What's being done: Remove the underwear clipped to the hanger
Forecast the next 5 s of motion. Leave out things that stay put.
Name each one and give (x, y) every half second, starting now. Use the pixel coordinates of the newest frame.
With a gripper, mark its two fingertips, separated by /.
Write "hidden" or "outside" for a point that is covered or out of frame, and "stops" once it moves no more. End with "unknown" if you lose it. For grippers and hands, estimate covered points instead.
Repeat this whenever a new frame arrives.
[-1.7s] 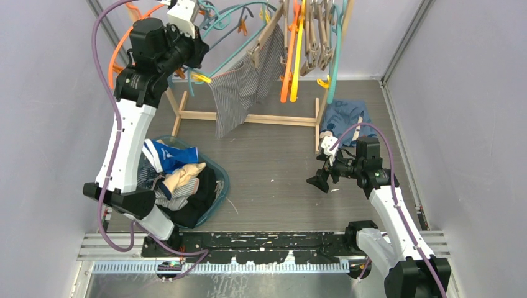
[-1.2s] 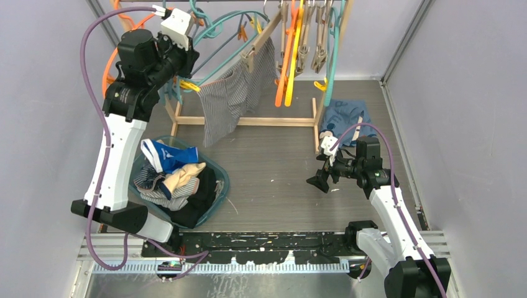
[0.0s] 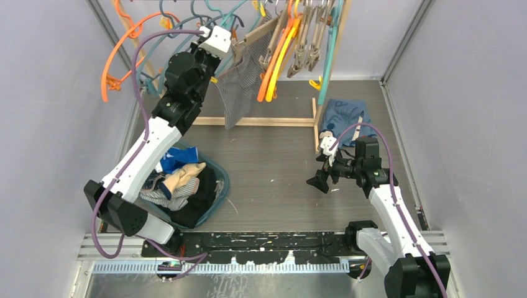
teal hanger with yellow clips: (231, 41) (229, 40) (219, 46) (213, 91) (222, 125) (254, 136) (266, 154) (265, 170) (262, 168) (259, 161) (258, 159)
grey striped underwear: (241, 77) (240, 69) (233, 76) (221, 123) (223, 162) (249, 178) (256, 183) (255, 195) (252, 194) (249, 191) (248, 190)
robot's left gripper: (206, 42)/(209, 44) (200, 45)/(203, 46) (189, 50)/(192, 51) (183, 92)/(185, 94) (191, 126)/(192, 128) (234, 124)/(234, 127) (246, 126)/(246, 130) (244, 147)/(244, 150) (239, 142)/(238, 145) (233, 136)/(233, 139) (233, 133)/(233, 136)
robot's right gripper: (307, 181)/(316, 159) (307, 181)/(316, 160) (307, 181)/(316, 160) (306, 182)/(315, 160) (306, 166)/(315, 144) (313, 145)/(328, 121) (319, 133)/(338, 115) (307, 164)/(317, 148) (305, 177)/(310, 163) (303, 172)/(307, 163) (302, 173)/(304, 164)

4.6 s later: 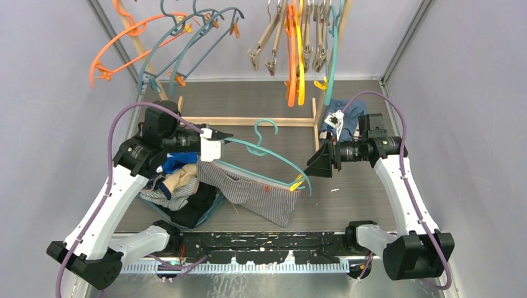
grey striped underwear: (248, 191) (248, 190) (246, 191) (245, 191) (243, 191) (251, 189) (261, 189) (266, 188) (270, 187) (263, 185) (260, 185)
robot's left gripper: (232, 135)/(232, 138) (234, 133)/(234, 136) (235, 128)/(235, 131) (235, 130)/(235, 133) (231, 132)/(231, 135) (236, 134)/(236, 136) (237, 140)/(238, 160) (249, 142)/(250, 155) (244, 161)/(244, 164) (235, 163)/(235, 165) (232, 163)/(231, 165)
robot's right gripper: (303, 173)/(306, 164) (301, 174)/(303, 166) (299, 177)/(299, 171) (298, 179)/(297, 173) (304, 151)/(309, 139) (290, 167)/(292, 157) (294, 160)/(295, 157) (296, 160)/(297, 156) (298, 158)/(298, 155) (297, 176)/(298, 153) (299, 172)/(304, 152)

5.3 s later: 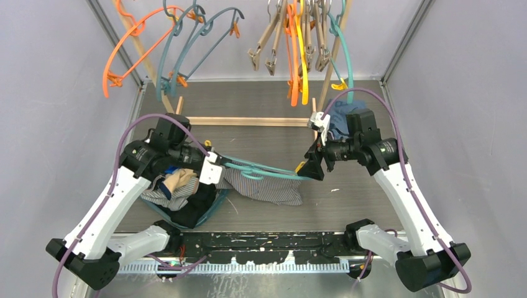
teal hanger with yellow clips: (259, 167) (259, 167) (260, 167) (260, 165) (261, 157) (271, 148) (279, 138) (287, 129) (289, 139) (288, 151) (283, 163)
grey striped underwear: (259, 185) (258, 185) (254, 184) (250, 183) (249, 183) (251, 181) (252, 174) (254, 167) (257, 163) (258, 163) (255, 173)
robot's left gripper: (231, 162)/(231, 165) (231, 162)/(231, 165) (232, 161)/(231, 164) (234, 160)/(234, 163) (239, 155)/(239, 158) (247, 154)/(247, 157) (248, 152)/(248, 164) (226, 123)/(234, 143) (209, 108)/(220, 121) (227, 125)/(232, 136) (238, 152)/(241, 163)
robot's right gripper: (298, 173)/(304, 156) (299, 173)/(304, 163) (302, 169)/(302, 167) (302, 166)/(308, 150) (306, 166)/(312, 143) (299, 157)/(300, 149) (300, 159)/(300, 156) (316, 135)/(317, 132) (325, 128)/(326, 124) (317, 155)/(317, 151) (313, 165)/(312, 161)

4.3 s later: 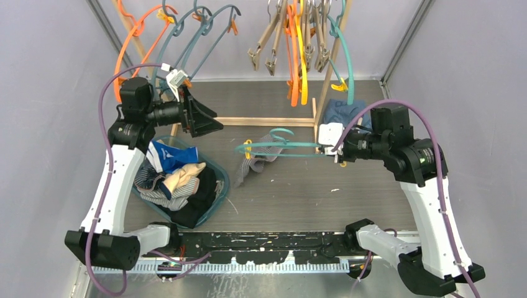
teal hanger with yellow clips: (290, 147) (285, 158) (280, 170) (282, 173) (286, 174) (288, 174) (285, 173) (281, 173) (278, 172) (278, 170) (277, 167)
grey striped underwear: (259, 160) (256, 169) (254, 178) (253, 181) (252, 184) (252, 188) (251, 192) (250, 196) stops
robot's left gripper: (217, 115)/(223, 125) (235, 141)/(238, 152) (237, 163)/(238, 173) (235, 170)/(234, 178) (236, 174)/(234, 182) (238, 164)/(238, 172) (234, 173)/(235, 178) (233, 183)/(231, 186) (234, 186)/(232, 188) (233, 187)/(233, 189) (233, 180)/(232, 182)
robot's right gripper: (319, 147)/(319, 144) (315, 162)/(315, 158) (311, 164)/(311, 160) (311, 166)/(311, 163) (311, 164)/(311, 161) (306, 165)/(306, 161) (303, 158)/(303, 154) (304, 158)/(304, 155) (303, 156)/(303, 153) (303, 154)/(303, 151) (305, 150)/(305, 147)

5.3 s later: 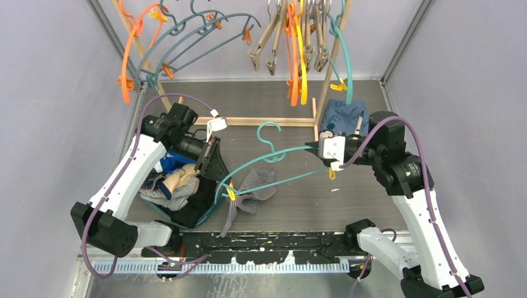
teal hanger with yellow clips: (276, 165) (276, 163) (277, 164) (277, 165) (275, 166) (271, 168) (268, 169) (266, 169) (265, 169) (270, 166) (274, 164)
grey striped underwear: (249, 198) (245, 212) (244, 217) (245, 216) (245, 215) (243, 214) (241, 211) (240, 208) (239, 206) (240, 206) (243, 203)
robot's left gripper: (231, 179)/(231, 181) (231, 178)/(232, 181) (232, 175)/(232, 181) (226, 150)/(233, 162) (245, 156)/(249, 170) (249, 168)/(249, 169) (244, 165)/(244, 168) (244, 163)/(244, 165) (244, 162)/(244, 164) (245, 155)/(244, 171) (230, 147)/(237, 168)
robot's right gripper: (305, 146)/(305, 143) (305, 143)/(306, 140) (306, 143)/(307, 140) (305, 148)/(305, 145) (302, 150)/(303, 147) (301, 152)/(301, 149) (294, 174)/(295, 149) (290, 172)/(290, 165) (289, 174)/(289, 167) (290, 171)/(290, 168) (298, 165)/(298, 162)

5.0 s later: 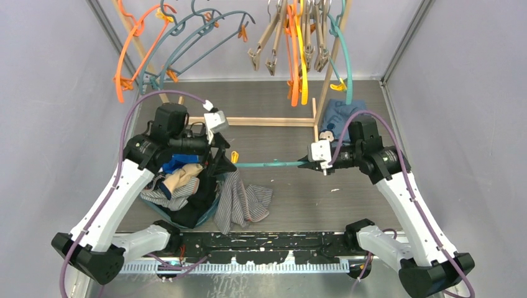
robot's left gripper: (230, 147)/(237, 168) (234, 152)/(240, 160) (237, 159)/(241, 164) (237, 159)/(241, 164) (239, 163)/(240, 165) (238, 162)/(239, 164) (236, 166)/(237, 169) (235, 166)/(236, 170) (235, 168)/(236, 171) (233, 158)/(234, 161) (231, 159)/(233, 164)
robot's right gripper: (298, 165)/(298, 161) (302, 168)/(302, 164) (303, 169)/(302, 166) (302, 171)/(302, 167) (303, 171)/(302, 168) (302, 172)/(301, 168) (300, 170)/(300, 167) (300, 170)/(300, 167) (299, 169)/(299, 166) (295, 152)/(295, 148) (297, 152)/(297, 148)

